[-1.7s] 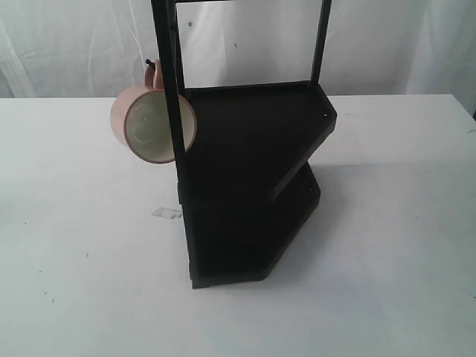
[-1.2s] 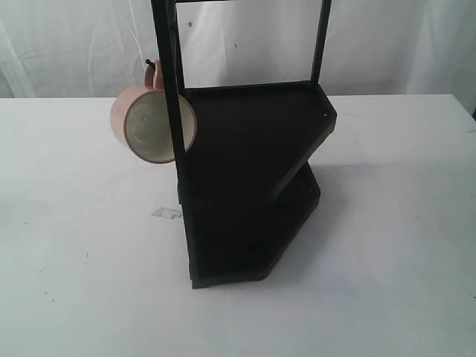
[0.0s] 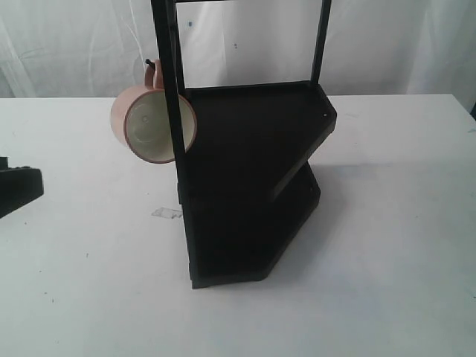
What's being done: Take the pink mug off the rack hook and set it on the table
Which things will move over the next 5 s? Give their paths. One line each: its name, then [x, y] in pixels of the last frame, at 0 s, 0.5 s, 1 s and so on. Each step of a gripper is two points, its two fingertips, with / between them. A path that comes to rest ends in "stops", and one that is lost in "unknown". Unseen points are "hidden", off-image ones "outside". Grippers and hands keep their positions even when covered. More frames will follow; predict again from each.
pink mug: [152, 121] [152, 121] [152, 121] [149, 119] [145, 117] [144, 116] [143, 115] [134, 116] [107, 117] [81, 118] [70, 121]
robot's left gripper: outside/[34, 180] [80, 97]/[112, 100] [108, 107]/[145, 126] [108, 104]/[148, 123] [113, 78]/[154, 94] [127, 92]/[165, 109] [140, 100]/[154, 107] [139, 99]/[153, 105] [94, 55]/[111, 62] [52, 99]/[70, 107] [15, 58]/[34, 70]

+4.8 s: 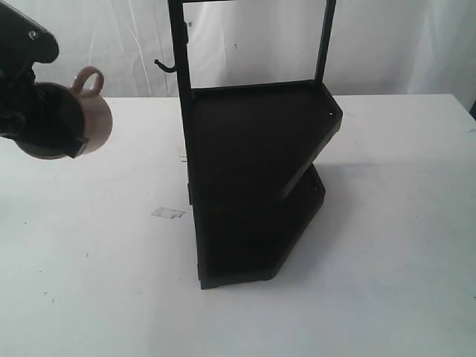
pink mug: [65, 119] [78, 124] [91, 128] [104, 133] [111, 163] [118, 193] [86, 222] [63, 236] [91, 228] [108, 228] [118, 234]
robot's left gripper: [45, 90]/[63, 99] outside [79, 100]/[95, 108] [93, 106]/[109, 115] [96, 120]/[111, 128] [122, 161]/[136, 170] [115, 184]/[127, 196] [32, 226]/[48, 234] [70, 218]/[84, 225] [99, 214]/[112, 220] [109, 226]/[121, 232]

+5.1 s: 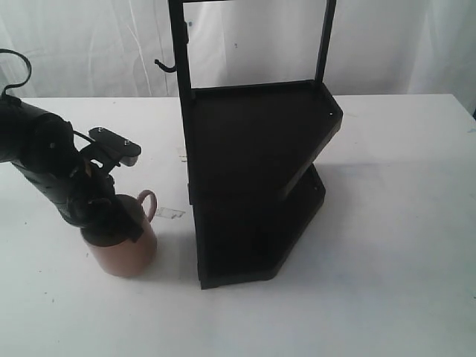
robot's left gripper: [110, 229]/[122, 235] [107, 224]/[128, 234] [101, 205]/[124, 216] [82, 170]/[108, 180] [40, 132]/[43, 133] outside outside outside outside outside outside

